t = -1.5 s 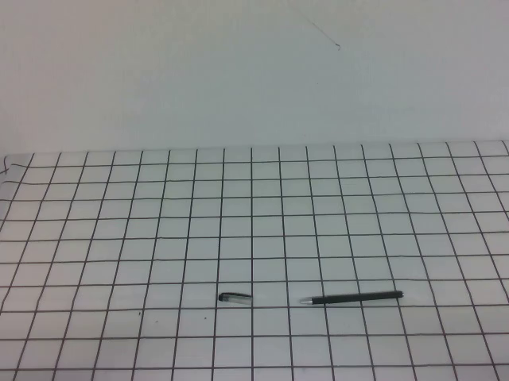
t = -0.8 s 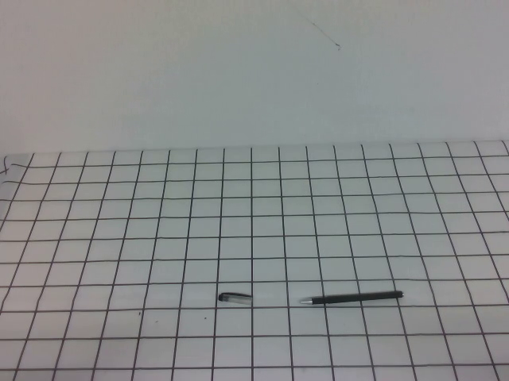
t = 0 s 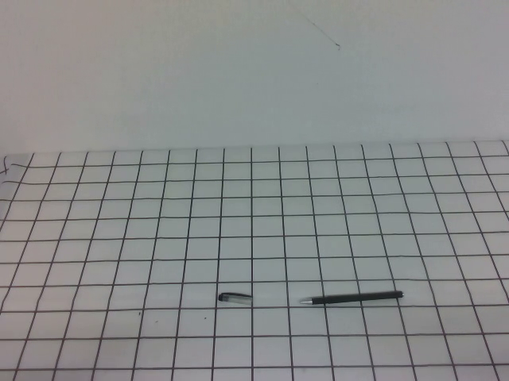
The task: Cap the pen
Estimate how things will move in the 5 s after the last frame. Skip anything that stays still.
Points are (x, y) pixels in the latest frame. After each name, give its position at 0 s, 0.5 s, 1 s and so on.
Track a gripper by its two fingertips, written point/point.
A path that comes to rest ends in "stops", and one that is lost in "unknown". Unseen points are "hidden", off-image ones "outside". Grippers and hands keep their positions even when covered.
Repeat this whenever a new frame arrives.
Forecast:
robot's left gripper: outside outside outside outside outside outside (17, 274)/(17, 274) (140, 200)/(161, 208) (177, 192)/(192, 198) (217, 260)/(225, 282) (234, 273)/(237, 296)

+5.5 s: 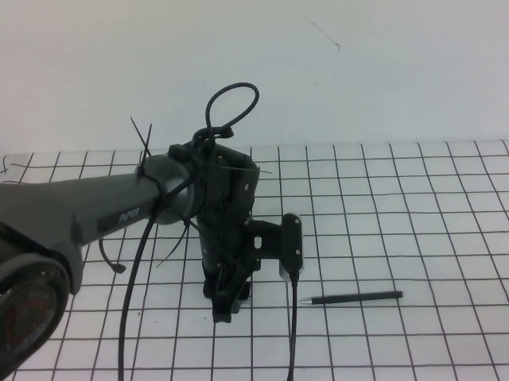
clear pen cap with black clip: (235, 298) (238, 308) (247, 260) (236, 202) (204, 165) (170, 137) (176, 139) (184, 145) (189, 150) (189, 161) (172, 205)
black pen: (352, 298) (352, 298) (352, 298) (352, 298) (352, 298) (352, 298) (352, 298) (352, 298) (355, 289) (349, 188) (372, 179)
robot's left gripper: (236, 286)/(236, 302) (241, 301)/(241, 306) (257, 242)/(258, 247) (238, 187)/(239, 194) (205, 140)/(207, 148) (157, 117)/(161, 124) (166, 120)/(170, 127) (170, 124)/(175, 131) (180, 130)/(184, 137) (183, 136)/(187, 143) (148, 166)/(151, 174)
robot's right gripper: outside outside outside outside (479, 255)/(479, 254) (408, 287)/(405, 274) (391, 290)/(384, 265) (383, 307)/(378, 288) (389, 297)/(389, 297) (382, 192)/(382, 192) (413, 217)/(413, 217)

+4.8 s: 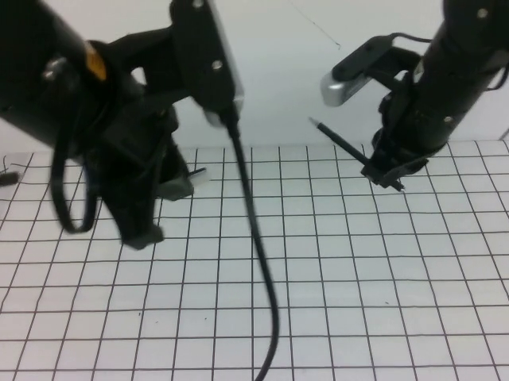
clear pen cap with black clip: (180, 183) (163, 231) (152, 264) hidden hidden hidden hidden hidden hidden hidden hidden
black pen: (356, 154) (390, 207) (410, 261) (401, 318) (393, 375) (375, 379) (363, 379) (360, 379) (357, 379) stops
robot's left gripper: (173, 162)/(175, 170) (135, 191)/(138, 200) (161, 249)/(164, 257) (181, 205)/(183, 214) (261, 214)/(257, 223) (292, 270)/(288, 277) (301, 274)/(297, 282) (303, 283)/(299, 291) (304, 280)/(300, 288) (304, 280)/(300, 288) (308, 282)/(304, 290)
robot's right gripper: (394, 184)/(394, 184) (436, 266)/(436, 266) (476, 318)/(476, 318) outside outside outside outside outside outside outside outside

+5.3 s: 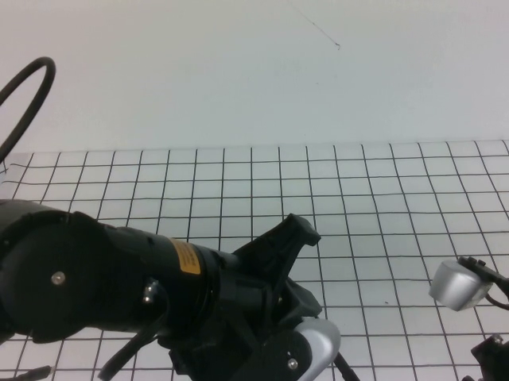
clear pen cap with black clip: hidden hidden hidden hidden hidden hidden (346, 224) (335, 224) (318, 233) (308, 251) (299, 266)
black pen: (352, 379) (352, 379) (348, 370) (344, 361) (336, 348) (352, 313) (368, 275) (352, 265) (334, 269) (324, 287) (317, 302)
robot's left gripper: (310, 287)/(305, 295) (316, 290)/(311, 297) (316, 290)/(311, 297) (314, 281)/(309, 288) (311, 279)/(306, 288) (320, 244)/(315, 278) (271, 206)/(271, 207) (174, 122)/(174, 122) (138, 147)/(139, 147) (82, 170)/(82, 170) (43, 204)/(43, 204)
robot's right gripper: outside outside outside (351, 349)/(352, 349) (351, 352)/(351, 352) (370, 334)/(371, 334) (382, 297)/(383, 297) (358, 273)/(358, 273) (341, 309)/(342, 309) (323, 301)/(344, 300) outside

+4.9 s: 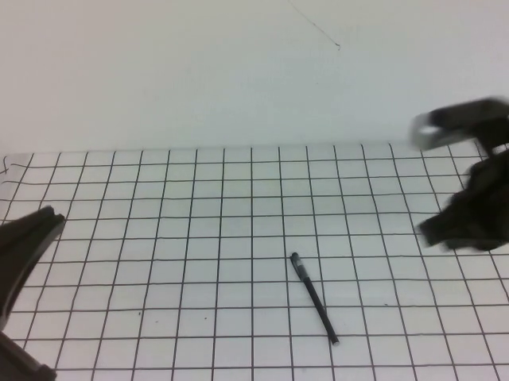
robot's left gripper: (41, 203)/(41, 204) (36, 193)/(37, 193) (46, 204)/(46, 204) (78, 261)/(78, 261) (52, 262)/(52, 262) outside outside outside stops
robot's right gripper: (461, 219)/(462, 219) outside outside outside outside outside outside outside outside outside outside

